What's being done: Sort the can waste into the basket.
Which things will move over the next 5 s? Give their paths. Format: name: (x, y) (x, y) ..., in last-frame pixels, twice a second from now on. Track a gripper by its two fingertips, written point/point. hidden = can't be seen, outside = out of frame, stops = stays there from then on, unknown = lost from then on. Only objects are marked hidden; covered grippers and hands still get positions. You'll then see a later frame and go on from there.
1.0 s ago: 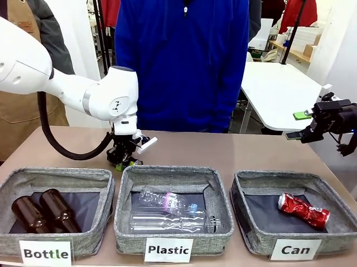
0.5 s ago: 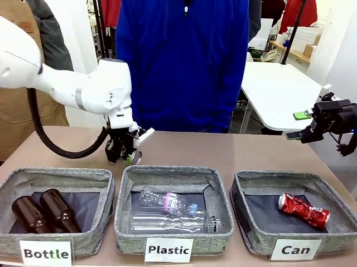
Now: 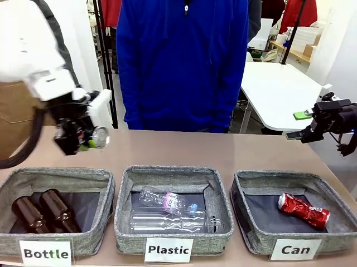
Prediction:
black crushed can: (87, 136) (107, 141) (128, 146) (160, 153) (239, 168) (319, 182) (305, 169) (289, 208) (279, 216) (275, 219) (275, 219)
robot's left gripper: (92, 152)/(92, 152) (69, 178)/(69, 178) (76, 171)/(76, 171) (177, 175)/(177, 175) (291, 178)/(291, 178) (315, 197)/(315, 197) (304, 189)/(300, 177) (306, 198)/(300, 177) (304, 193)/(297, 171) (288, 153)/(275, 142) (215, 89)/(205, 96)
robot's right gripper: (288, 136)/(295, 116) (288, 136)/(295, 116) (288, 136)/(295, 116) (309, 145)/(315, 124) outside outside outside outside outside outside (282, 135)/(291, 109)

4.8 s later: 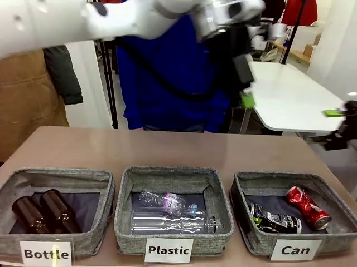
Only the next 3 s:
robot's left gripper: (250, 104)/(238, 105) (151, 86)/(149, 98) (16, 180)/(33, 191) outside/(18, 207) outside/(20, 197) outside outside/(4, 145)
robot's right gripper: (309, 138)/(322, 112) (251, 143)/(255, 116) (242, 131)/(248, 102) (249, 129)/(255, 99) stops

